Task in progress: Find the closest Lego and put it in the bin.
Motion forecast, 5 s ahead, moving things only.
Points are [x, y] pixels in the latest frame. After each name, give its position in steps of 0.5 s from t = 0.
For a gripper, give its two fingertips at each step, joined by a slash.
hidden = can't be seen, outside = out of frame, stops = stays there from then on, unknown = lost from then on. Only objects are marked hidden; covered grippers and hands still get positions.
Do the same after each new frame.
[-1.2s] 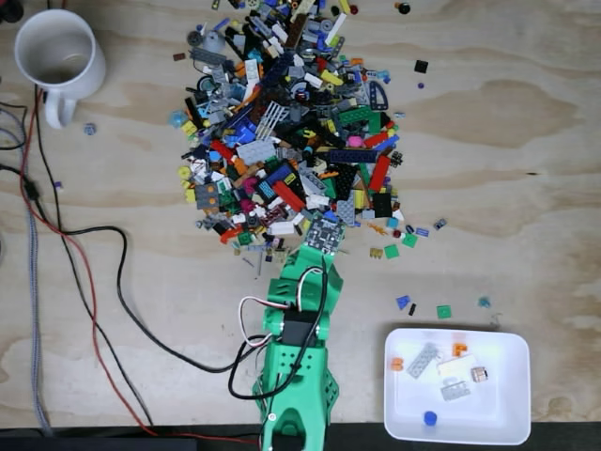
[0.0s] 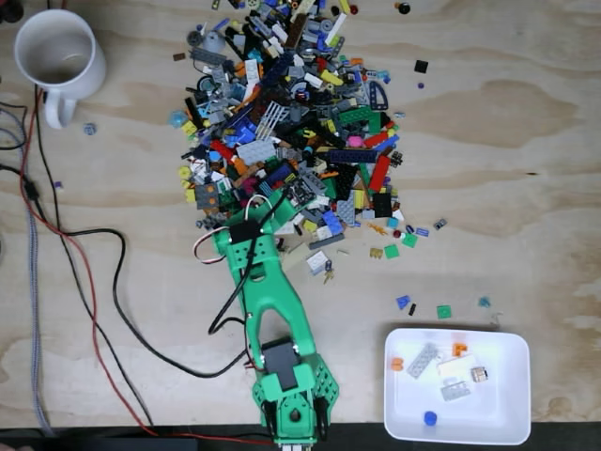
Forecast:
tiny translucent teal Lego: hidden hidden hidden hidden hidden hidden [193, 281] [175, 300] [165, 310] [155, 320] [145, 331]
gripper: [261, 244]/[255, 230] [249, 243]/[241, 228] [250, 243]/[243, 229] [253, 244]/[249, 235] [253, 246]/[250, 240] [315, 240]/[310, 233] [452, 340]/[450, 331] [473, 379]/[471, 359] [475, 306]/[475, 306] [366, 234]/[366, 234] [352, 213]/[352, 213]

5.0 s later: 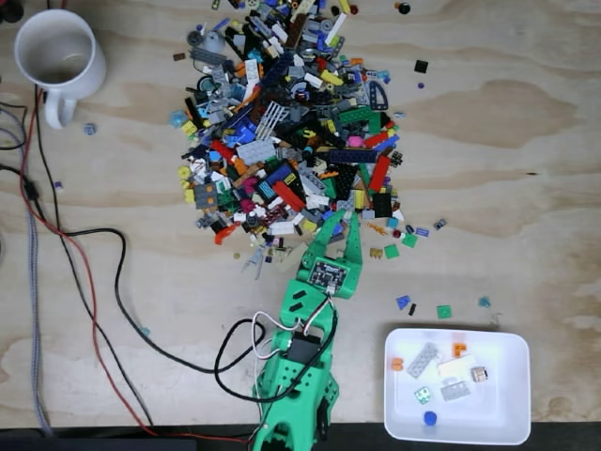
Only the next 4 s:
gripper: [352, 213]/[352, 213] [349, 210]/[349, 210] [354, 209]/[354, 209] [351, 207]/[351, 207] [344, 204]/[344, 204] [341, 201]/[341, 201] stops

